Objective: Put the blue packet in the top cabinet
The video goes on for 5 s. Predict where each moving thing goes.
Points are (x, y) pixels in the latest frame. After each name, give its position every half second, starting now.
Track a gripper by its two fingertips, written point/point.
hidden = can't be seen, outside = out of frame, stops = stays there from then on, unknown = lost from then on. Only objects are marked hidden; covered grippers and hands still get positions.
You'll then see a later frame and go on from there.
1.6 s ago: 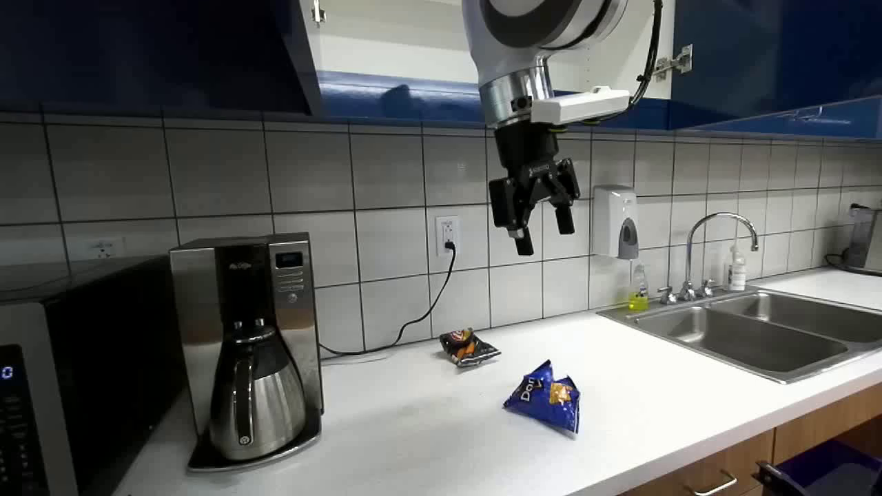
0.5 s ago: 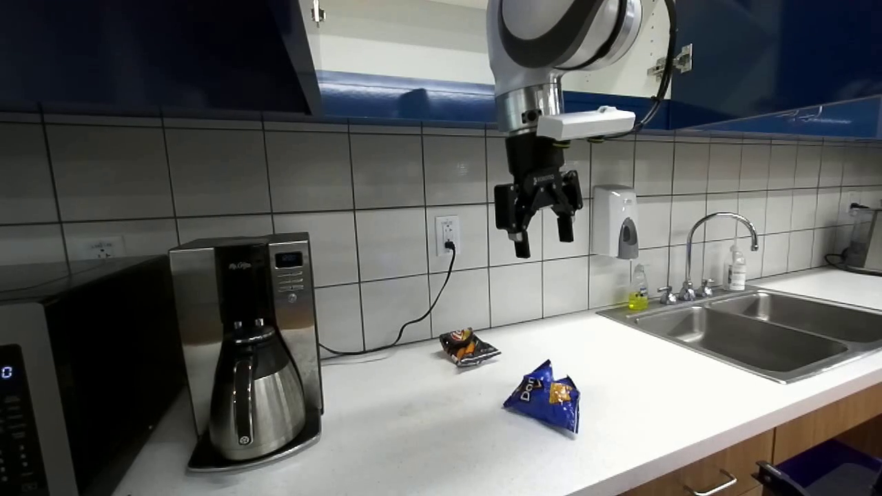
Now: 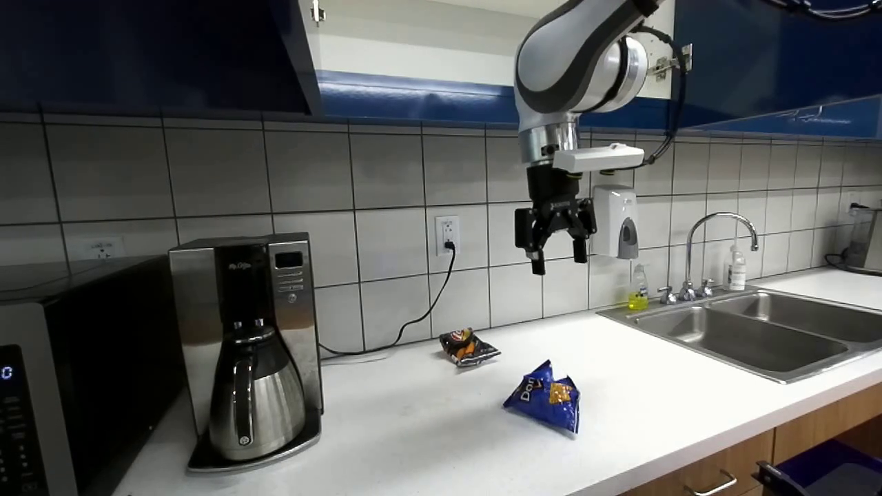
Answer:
gripper: (578, 262)/(542, 274) (575, 293)/(543, 306) (567, 319)/(539, 336) (569, 345)/(541, 363) (561, 362)/(537, 383) (552, 374)/(530, 396) (551, 379)/(530, 402) (552, 385)/(534, 405) (547, 396)/(542, 402) (544, 398)/(543, 398) (539, 391)/(538, 391)

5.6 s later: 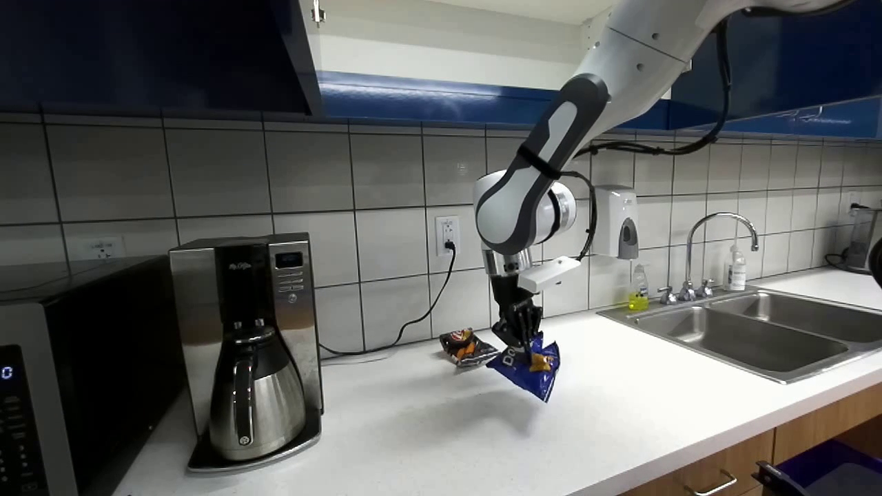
blue Doritos packet: (528, 366) (537, 351) (555, 326) (567, 266) (577, 180) (570, 107) (564, 33) (540, 28) (516, 24) (498, 24) (492, 35)
gripper: (526, 363)/(526, 363) (535, 347)/(535, 347) (555, 325)/(555, 325) (567, 260)/(566, 260) (579, 171)/(579, 171) (574, 87)/(573, 87) (564, 25)/(563, 25) (541, 14)/(541, 14) (514, 9)/(514, 9) (494, 17)/(494, 17) (490, 30)/(490, 30)

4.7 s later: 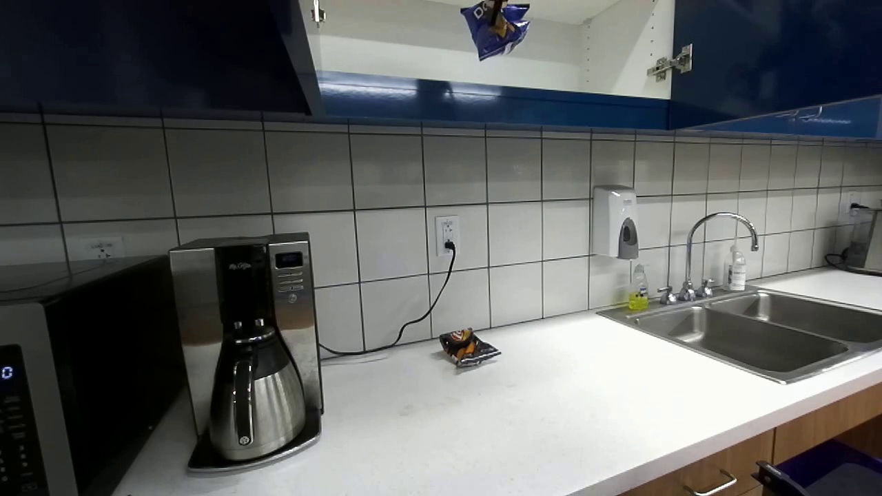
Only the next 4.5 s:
blue Doritos packet: (495, 28) (490, 43) (478, 65) (469, 73) (462, 79) stops
gripper: (492, 22)/(492, 22) (486, 38)/(486, 38) (475, 60)/(475, 60) (470, 70)/(466, 70) (480, 63)/(455, 62) (488, 48)/(452, 46) (496, 38)/(458, 36) (513, 35)/(473, 33) (547, 64)/(503, 62) (585, 129)/(541, 133)

